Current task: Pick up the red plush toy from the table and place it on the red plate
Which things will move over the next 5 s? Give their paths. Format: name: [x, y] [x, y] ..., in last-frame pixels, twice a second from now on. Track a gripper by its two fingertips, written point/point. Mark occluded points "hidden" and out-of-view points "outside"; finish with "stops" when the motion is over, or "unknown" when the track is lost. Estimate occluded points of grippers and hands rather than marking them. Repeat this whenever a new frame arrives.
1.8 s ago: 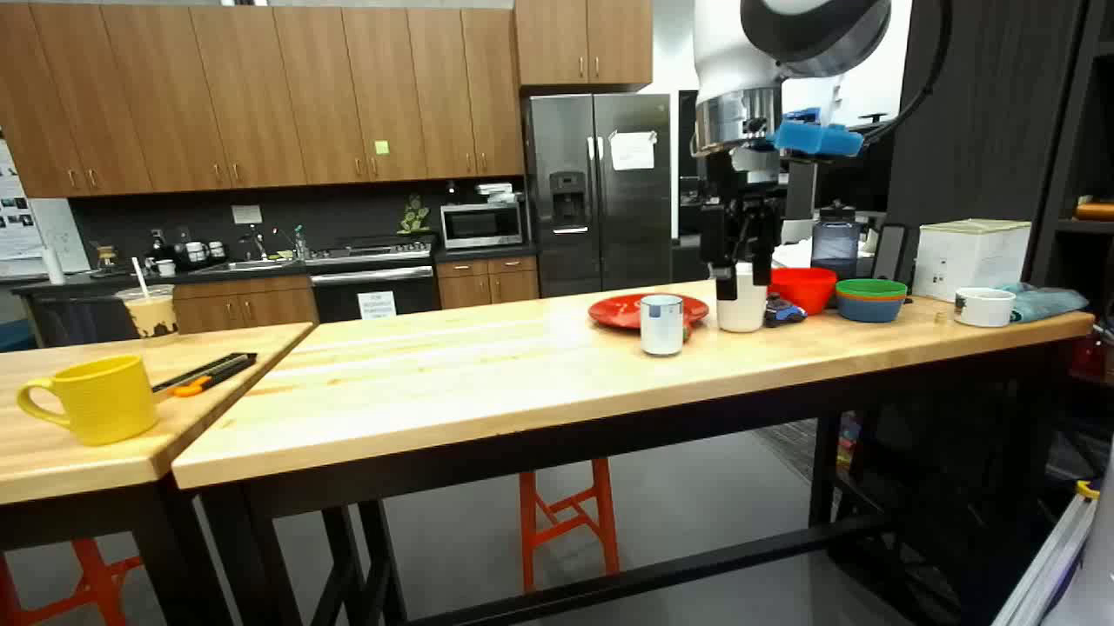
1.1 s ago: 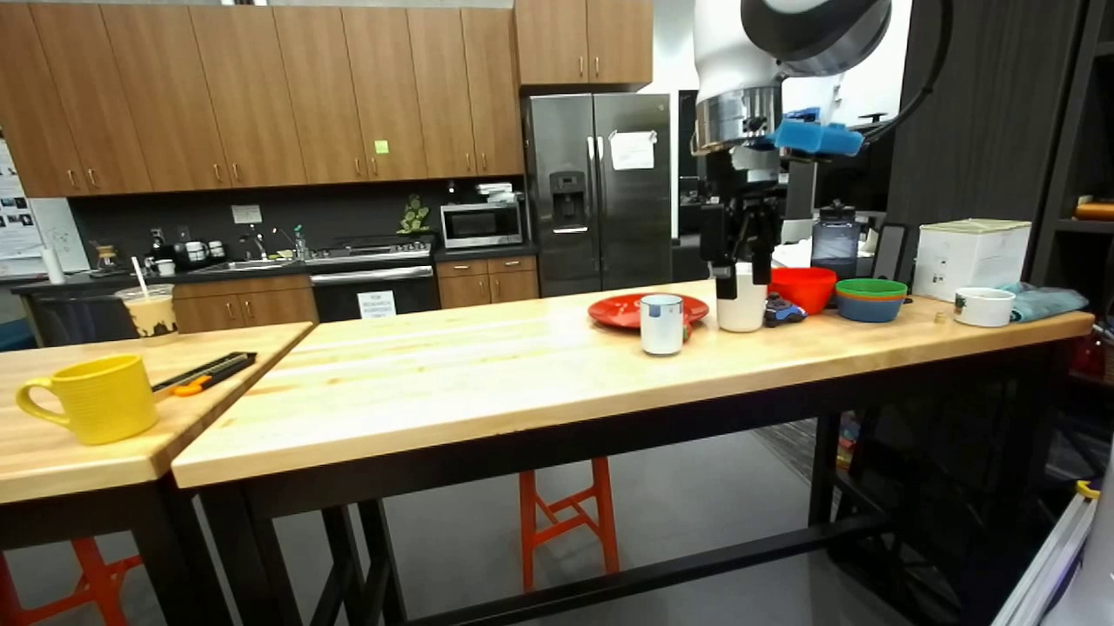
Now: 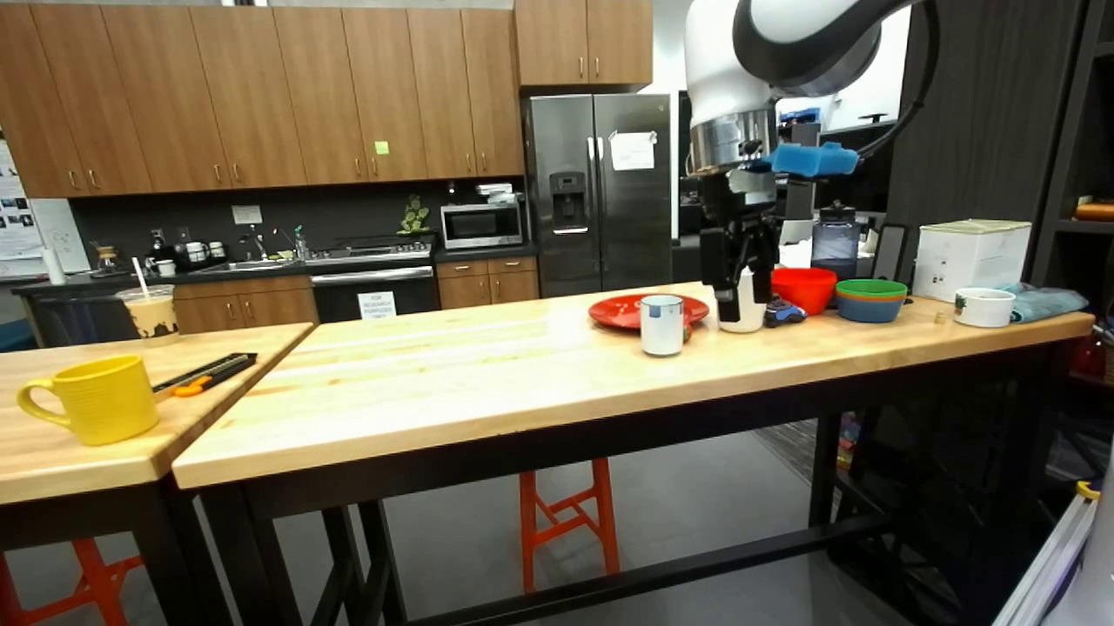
gripper: [762, 303]/[732, 320] [745, 318]/[717, 340] [743, 320]/[714, 343] [750, 308]/[717, 330] [743, 335]/[707, 356] [725, 354]/[690, 376] [723, 337]/[687, 358] [722, 338]/[687, 359] [725, 343]/[690, 366] [731, 341]/[696, 365] [727, 327]/[690, 346]

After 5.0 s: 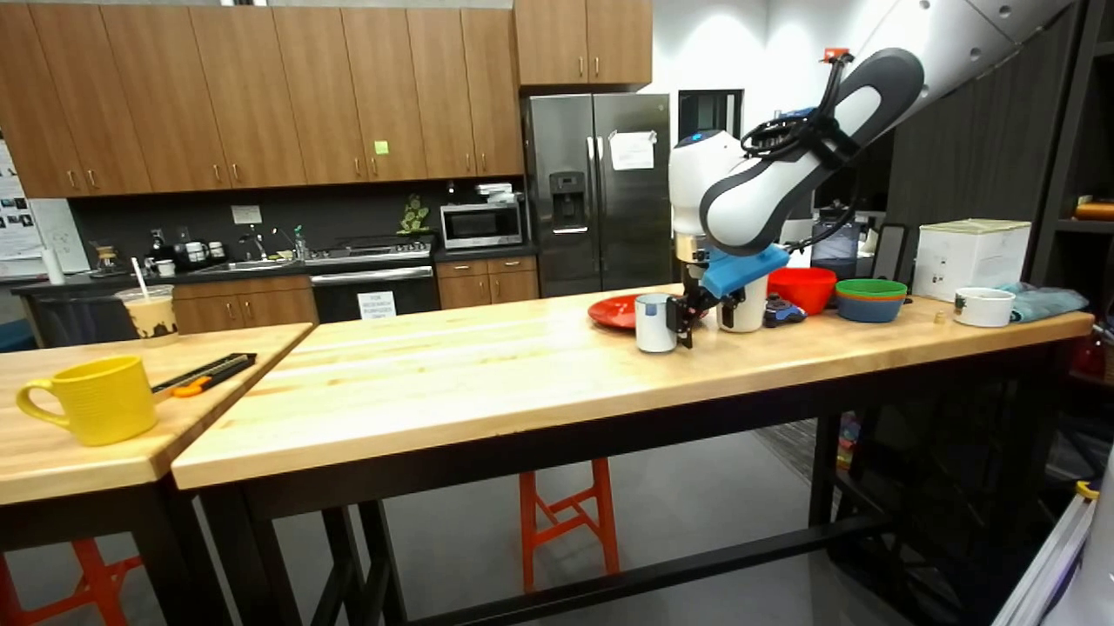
red plush strawberry: [674, 327] [674, 327] [674, 327] [674, 327] [674, 327] [674, 327] [679, 325] [683, 323] [685, 322] [685, 318] [674, 304]
white and blue mug: [656, 322] [648, 320] [647, 320] [644, 320] [638, 320] [632, 318] stops
gripper: [727, 327]/[690, 346] [720, 324]/[681, 341] [717, 332]/[677, 348] [706, 333]/[667, 349] [695, 334]/[657, 350] [697, 328]/[660, 345] [709, 317]/[673, 335] [704, 323]/[676, 337] [698, 327]/[679, 336] [700, 322]/[680, 331] [690, 309]/[670, 317]

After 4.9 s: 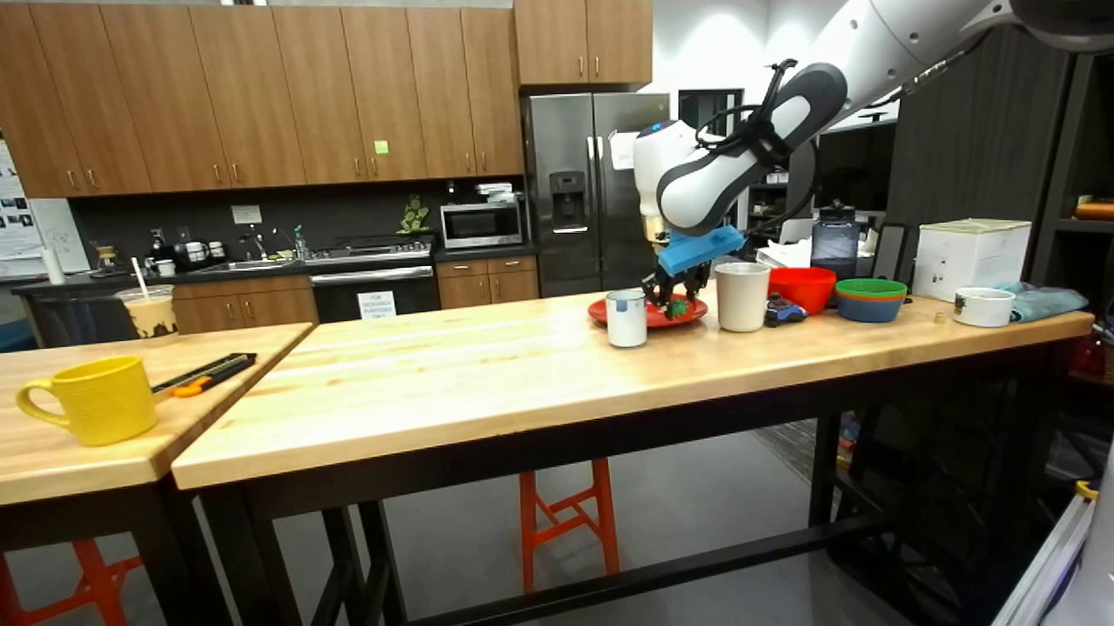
gripper: [691, 310]/[671, 318] [684, 305]/[665, 313] [680, 308]/[661, 316] [678, 308]/[658, 316] [675, 313]/[656, 321] [678, 315]/[654, 325] [682, 311]/[645, 327] [685, 309]/[648, 325] [684, 290]/[647, 306] [679, 272]/[641, 287] [678, 253]/[639, 268]

